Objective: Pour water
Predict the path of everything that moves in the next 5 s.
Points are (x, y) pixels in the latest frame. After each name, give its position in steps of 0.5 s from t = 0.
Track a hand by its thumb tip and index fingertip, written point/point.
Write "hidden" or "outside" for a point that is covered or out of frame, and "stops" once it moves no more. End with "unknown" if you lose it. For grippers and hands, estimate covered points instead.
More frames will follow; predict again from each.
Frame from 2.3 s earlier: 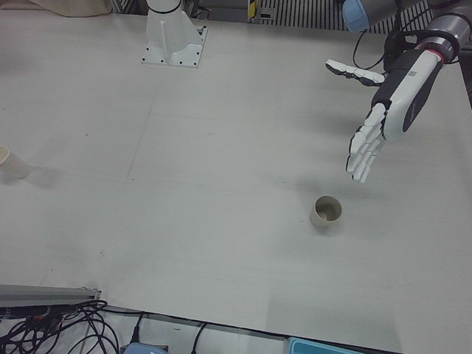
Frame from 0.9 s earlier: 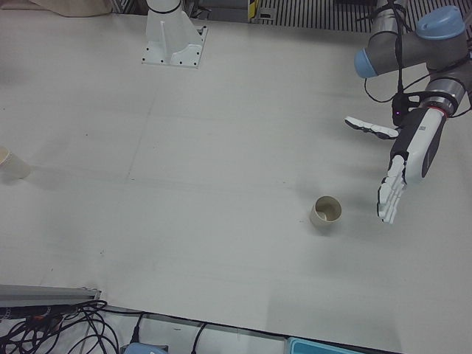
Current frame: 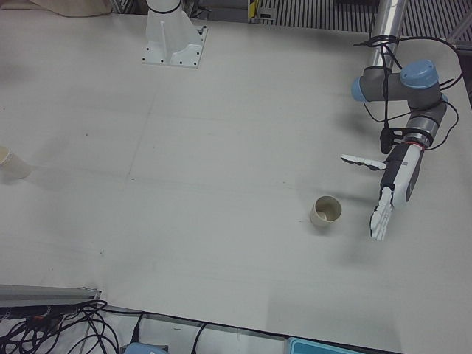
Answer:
beige paper cup: (325, 211) (325, 211) (325, 211) (324, 210) (323, 210) (322, 209) (321, 209) (323, 209) (332, 208) (340, 206) (347, 204)
right robot hand: (341, 157)/(372, 229) (333, 166)/(359, 236) (325, 175)/(347, 242) (319, 178)/(336, 244) (312, 181)/(326, 246) (309, 185)/(319, 244) (308, 189)/(314, 240) (309, 193)/(313, 236) (317, 194)/(320, 229) (325, 196)/(327, 222) (331, 196)/(333, 217)

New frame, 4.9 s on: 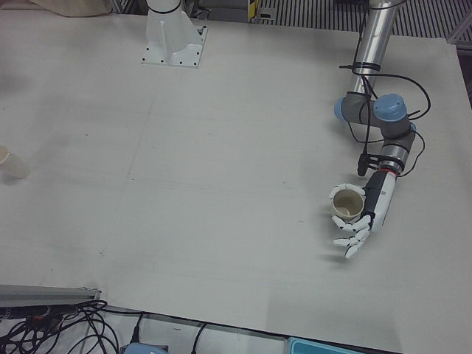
beige paper cup: (347, 205) (350, 203) (352, 201) (356, 199) (359, 197) (360, 196) stops
right robot hand: (330, 197)/(333, 218) (333, 195)/(335, 215) (335, 193)/(338, 213) (338, 191)/(341, 211) (342, 189)/(345, 209) (343, 188)/(346, 208) stops

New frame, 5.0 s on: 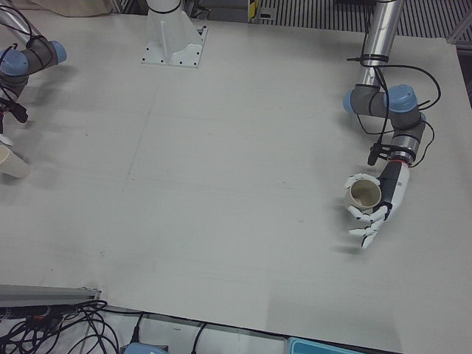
beige paper cup: (363, 195) (363, 195) (363, 195) (364, 195) (365, 194) (360, 192) (350, 189) (287, 178) (224, 168) (178, 156) (154, 143)
beige paper cup: (12, 162) (12, 162) (12, 162) (12, 161) (13, 157) (13, 153) (12, 150) hidden hidden hidden hidden
right robot hand: (346, 187)/(349, 207) (346, 187)/(349, 207) (346, 187)/(349, 207) (347, 187)/(350, 207) (348, 187)/(351, 207) (343, 184)/(346, 204) (334, 181)/(336, 201) (278, 168)/(273, 190) (221, 154)/(209, 179) (179, 141)/(162, 167) (157, 129)/(137, 154)
left robot hand: (13, 145)/(0, 177) (16, 147)/(0, 175) (19, 150)/(0, 174) (22, 151)/(1, 171) (25, 148)/(6, 166) (23, 144)/(6, 161) (19, 140)/(3, 157) outside outside outside outside

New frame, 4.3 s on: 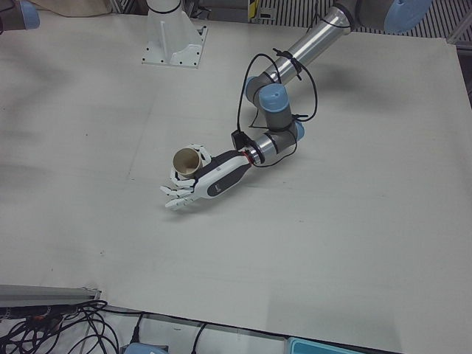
beige paper cup: (188, 161) (164, 149) (140, 136) (134, 134) (148, 145) (163, 156) (243, 170) (330, 183) (362, 190) (367, 192) (359, 198)
right robot hand: (189, 147)/(173, 173) (167, 134)/(148, 159) (145, 122)/(123, 146) (138, 120)/(117, 144) (150, 130)/(131, 155) (163, 141)/(146, 166) (236, 158)/(227, 180) (315, 176)/(315, 196) (346, 184)/(351, 203) (350, 186)/(357, 204) (347, 182)/(360, 208)

